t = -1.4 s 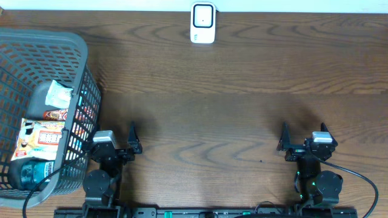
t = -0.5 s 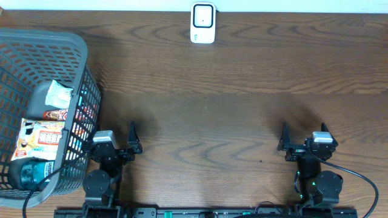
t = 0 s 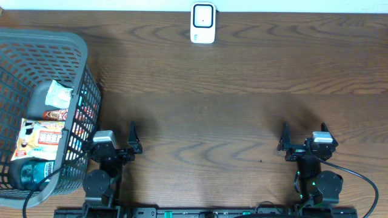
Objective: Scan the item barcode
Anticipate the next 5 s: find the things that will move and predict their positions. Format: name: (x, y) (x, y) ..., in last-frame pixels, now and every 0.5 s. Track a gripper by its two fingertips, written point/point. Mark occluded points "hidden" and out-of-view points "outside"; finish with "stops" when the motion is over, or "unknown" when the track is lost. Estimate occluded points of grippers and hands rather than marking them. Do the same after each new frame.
robot's left gripper: (100, 125)/(132, 122) (100, 125)/(132, 122) (100, 125)/(132, 122) (100, 125)/(132, 122) (104, 123)/(135, 122) (113, 118)/(143, 122) (110, 105)/(142, 120) (113, 57)/(145, 66) (107, 37)/(143, 41) (22, 111)/(37, 78) (47, 144)/(60, 114)

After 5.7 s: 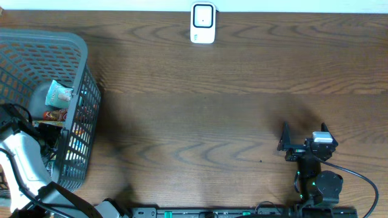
yellow snack bag: (46, 140) (46, 140) (40, 131) (32, 112) (73, 98) (169, 87) (199, 99) (210, 111) (215, 111) stops
robot's left gripper: (43, 168)/(55, 138) (46, 158)/(57, 130) (59, 138)/(62, 129) (4, 107)/(4, 104) (73, 84)/(74, 83) (174, 78)/(176, 77) (203, 108)/(205, 108) (206, 111)/(222, 109) (185, 75)/(213, 72) (46, 91)/(72, 62) (28, 142)/(31, 107)

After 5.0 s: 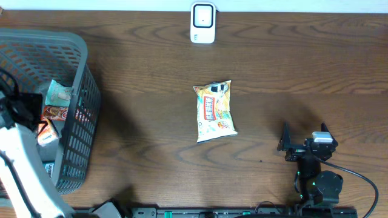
small orange tissue pack: (44, 132) (44, 132) (44, 132) (44, 132) (43, 131) hidden hidden (118, 80) (175, 101) (185, 112) (188, 114)
robot's left gripper: (28, 142)/(31, 107) (46, 151)/(45, 122) (41, 155)/(34, 127) (36, 152)/(27, 124) (41, 149)/(36, 132) (35, 138)/(35, 137) (4, 102)/(3, 100) (122, 80)/(123, 78) (167, 102)/(168, 101) (178, 111)/(179, 110) (173, 117)/(188, 100)

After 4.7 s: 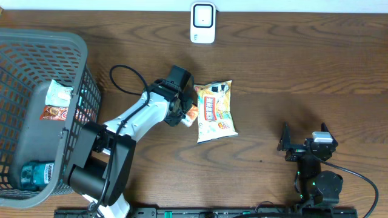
teal mouthwash bottle: (44, 174) (44, 174) (44, 174) hidden hidden hidden hidden hidden (31, 137) (16, 89) (133, 61)
robot's left gripper: (178, 117)/(185, 107) (164, 93)/(184, 72) (75, 65)/(98, 38) (16, 154)/(26, 116) (34, 185)/(38, 153) (46, 189)/(49, 160) (49, 187)/(49, 158) (49, 178)/(49, 160) (20, 149)/(19, 127) (2, 89)/outside (142, 65)/(152, 50)

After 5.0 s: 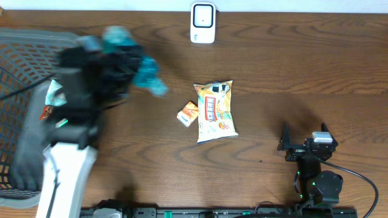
teal mouthwash bottle: (133, 61) (200, 92) (246, 113) (255, 115) stops
red candy bar: (67, 113) (67, 113) (67, 113) (67, 113) (67, 113) (67, 113) (67, 113) (67, 113) (67, 114) (67, 116) (56, 108)
robot's left gripper: (142, 65)/(152, 50) (226, 99)/(241, 92) (234, 113)/(252, 107) (222, 89)/(251, 84) (97, 45)/(133, 26) (22, 106)/(40, 72) (52, 125)/(63, 100) (62, 125)/(72, 102) (71, 119)/(73, 113) (71, 131)/(78, 117) (76, 132)/(77, 131)

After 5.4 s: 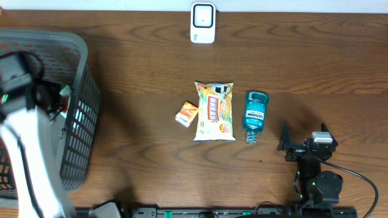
red candy bar: (47, 102) (100, 50) (169, 82) (239, 115) stops
pale green wipes packet: (69, 105) hidden hidden (69, 105) (69, 105) (69, 105) (69, 105) (68, 105) (67, 105) (53, 81) (56, 58)
robot's left gripper: (47, 101)/(47, 100) (122, 61)/(123, 60) (222, 100)/(223, 100) (222, 121)/(246, 123) (146, 60)/(182, 52) (14, 116)/(39, 83) (38, 123)/(59, 98) (60, 124)/(80, 104) (75, 121)/(79, 117) (33, 95)/(38, 89) (130, 74)/(136, 72)

